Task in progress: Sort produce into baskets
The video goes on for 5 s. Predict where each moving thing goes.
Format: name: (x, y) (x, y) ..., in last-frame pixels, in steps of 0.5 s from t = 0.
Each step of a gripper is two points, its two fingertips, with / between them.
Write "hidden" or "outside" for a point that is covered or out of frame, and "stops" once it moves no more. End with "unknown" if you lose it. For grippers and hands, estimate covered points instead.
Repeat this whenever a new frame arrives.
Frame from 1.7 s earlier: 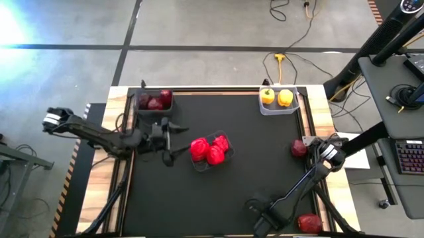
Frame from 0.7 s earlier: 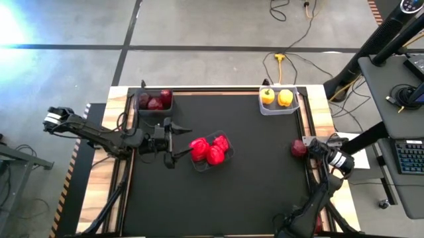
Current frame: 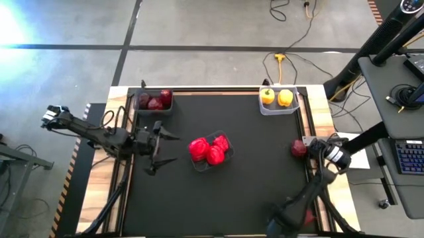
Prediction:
large red apple: (305, 217) hidden hidden hidden (217, 113) (208, 114) (208, 113) (209, 110) (201, 102) (179, 97) (164, 100)
left gripper: (177, 159)/(180, 139) (181, 150)/(179, 133) (182, 141)/(177, 126) (183, 132)/(175, 120) (186, 122)/(176, 111) (199, 109)/(193, 97) (205, 116)/(206, 100) (208, 116)/(208, 103) (201, 109)/(199, 96) (181, 104)/(178, 91) (168, 107)/(164, 94)
right gripper: (306, 225)/(303, 209) (258, 150)/(256, 155) (234, 116)/(233, 130) (226, 111)/(225, 124) (221, 106)/(220, 120) (224, 105)/(223, 123) (236, 135)/(233, 152) (238, 137)/(235, 153) stops

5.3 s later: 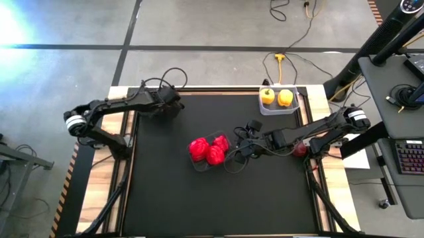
dark red apple: (299, 148) (299, 148) (299, 148) (299, 148) (299, 148) (298, 149) (294, 149) (288, 144) hidden hidden hidden
left gripper: (168, 107)/(164, 94) (172, 121)/(173, 104) (177, 134)/(182, 113) (182, 145)/(190, 121) (190, 147)/(198, 124) (195, 145)/(201, 122) (196, 138)/(198, 115) (199, 131)/(197, 109) (201, 126)/(197, 108) (202, 122)/(196, 107) (204, 117)/(195, 106)
right gripper: (239, 138)/(236, 153) (253, 137)/(250, 153) (266, 136)/(264, 153) (279, 136)/(277, 153) (292, 138)/(286, 154) (300, 141)/(291, 155) (297, 142)/(289, 155) (291, 138)/(284, 151) (269, 126)/(264, 139) (247, 114)/(243, 126) (225, 102)/(223, 114)

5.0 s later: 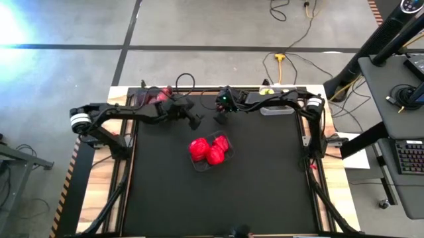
dark red apple: hidden hidden (240, 114) (237, 118) (231, 128) (233, 130) (227, 127) (221, 124) (221, 122) (197, 105) hidden
clear basket of red peppers: (211, 151) (211, 151) (211, 151) (211, 154) (212, 157) (211, 158) (212, 160) stops
left gripper: (204, 117)/(195, 106) (212, 120)/(205, 107) (219, 124)/(215, 108) (222, 128)/(221, 112) (221, 131)/(223, 115) (221, 134)/(223, 119) (222, 132)/(222, 118) (222, 131)/(222, 117) (222, 129)/(222, 116) (198, 112)/(197, 99) (163, 107)/(160, 95)
right gripper: (225, 102)/(223, 114) (233, 105)/(230, 117) (240, 107)/(237, 119) (235, 112)/(239, 124) (229, 122)/(235, 133) (235, 116)/(243, 130) (231, 116)/(237, 131) (226, 116)/(230, 132) (228, 115)/(231, 131) (237, 108)/(237, 123) (238, 106)/(237, 122)

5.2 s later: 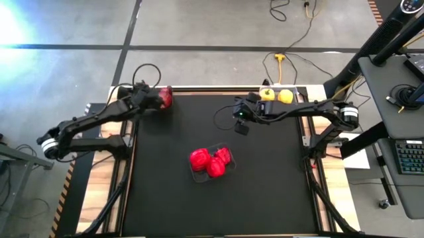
left gripper: (149, 107)/(144, 95) (153, 111)/(148, 96) (157, 115)/(151, 98) (173, 136)/(171, 115) (176, 139)/(176, 120) (178, 138)/(175, 120) (172, 143)/(171, 125) (164, 149)/(166, 130) (158, 155)/(163, 136) (160, 157)/(166, 140) (163, 159)/(170, 142)
right gripper: (237, 106)/(237, 122) (235, 109)/(235, 126) (233, 112)/(233, 129) (227, 117)/(225, 131) (235, 119)/(233, 127) (248, 123)/(249, 126) (257, 130)/(257, 132) (263, 138)/(264, 139) (268, 143)/(268, 144) (265, 140)/(265, 142) (264, 141)/(264, 142)

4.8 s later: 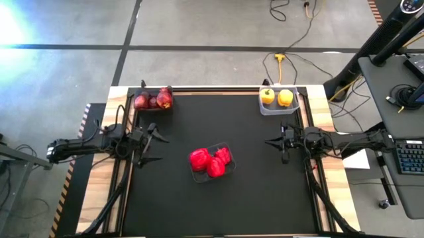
right gripper: (264, 141)/(264, 142) (264, 141)/(264, 142) (264, 141)/(264, 142) (264, 141)/(264, 142) (265, 140)/(265, 141) (268, 142)/(268, 143) (270, 145)/(270, 147) stops

